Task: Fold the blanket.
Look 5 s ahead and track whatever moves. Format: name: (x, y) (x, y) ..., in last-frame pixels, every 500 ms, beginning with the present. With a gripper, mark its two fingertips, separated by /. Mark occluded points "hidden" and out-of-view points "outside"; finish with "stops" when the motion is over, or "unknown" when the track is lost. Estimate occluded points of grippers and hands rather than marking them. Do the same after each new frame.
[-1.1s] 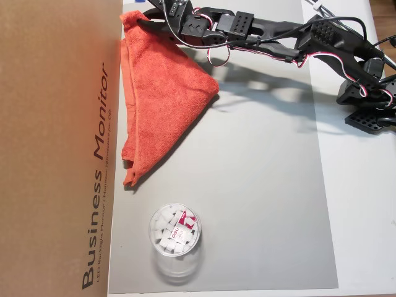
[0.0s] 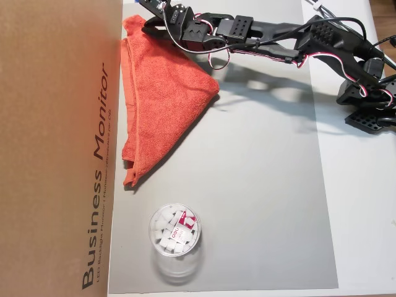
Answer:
gripper: (140, 25)/(141, 24) (151, 20)/(151, 19) (142, 8)/(143, 7) (138, 57)/(138, 56) (164, 95)/(164, 94) (167, 93)/(167, 92) (165, 82)/(165, 81) (166, 68)/(166, 66) (176, 66)/(176, 64) (194, 69)/(194, 67) (219, 73)/(219, 71)

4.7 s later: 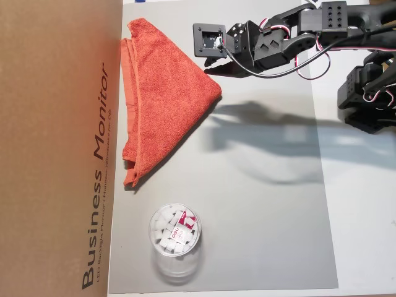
gripper: (203, 69)/(203, 68) (228, 77)/(228, 76) (248, 89)/(248, 89) (260, 97)/(260, 97) (265, 102)/(265, 102) (265, 104)/(265, 104) (277, 108)/(277, 108) (290, 113)/(290, 113) stops

